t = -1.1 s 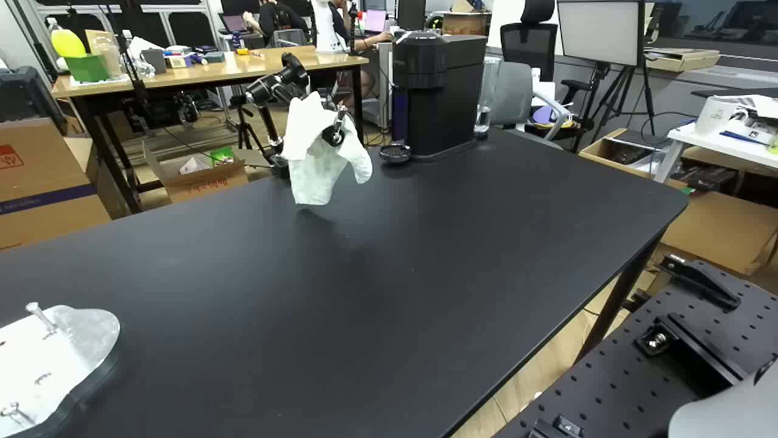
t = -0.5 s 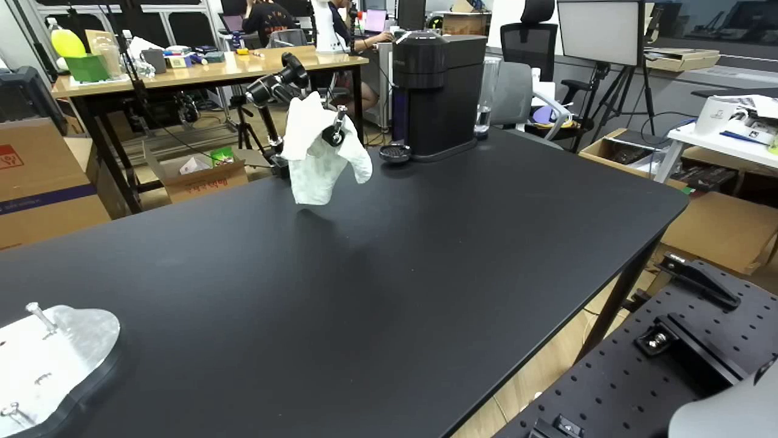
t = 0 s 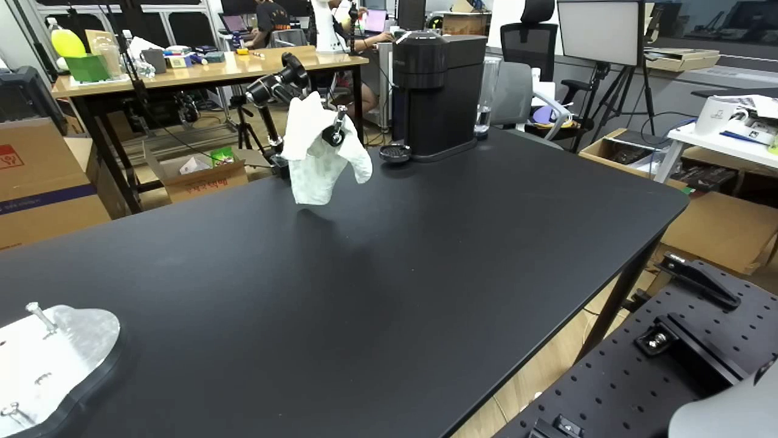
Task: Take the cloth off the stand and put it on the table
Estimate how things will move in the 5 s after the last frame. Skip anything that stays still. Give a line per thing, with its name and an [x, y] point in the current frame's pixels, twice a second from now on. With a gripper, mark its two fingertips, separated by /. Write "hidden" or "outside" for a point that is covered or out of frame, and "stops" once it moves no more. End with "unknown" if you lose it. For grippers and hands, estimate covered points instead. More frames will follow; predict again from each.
white cloth: [321, 147] [321, 147] [321, 147] [321, 147] [321, 147] [321, 147] [321, 147] [321, 147] [321, 147] [318, 143] [317, 131]
black robot gripper: outside outside [361, 22]/[396, 22] [346, 42]/[380, 41] [330, 58]/[366, 56] [314, 72]/[350, 68] [297, 85]/[334, 80] [296, 98]/[331, 92] [301, 112]/[324, 106] [302, 108]/[312, 105] [303, 97]/[310, 95]

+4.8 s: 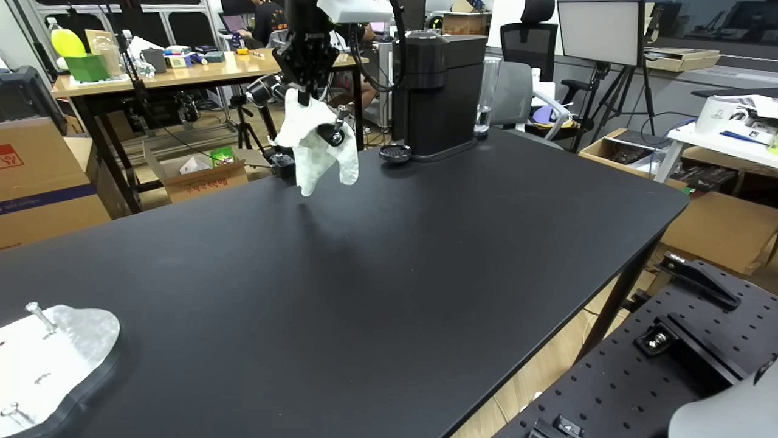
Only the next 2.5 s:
white cloth: [316, 139] [322, 121] [370, 111] [388, 150] [407, 189] [422, 220]
black robot gripper: [303, 106]/[310, 103] [307, 85]/[313, 83] [359, 66]/[365, 63] [372, 79]/[388, 78] [386, 93]/[412, 93] [397, 103]/[430, 105]

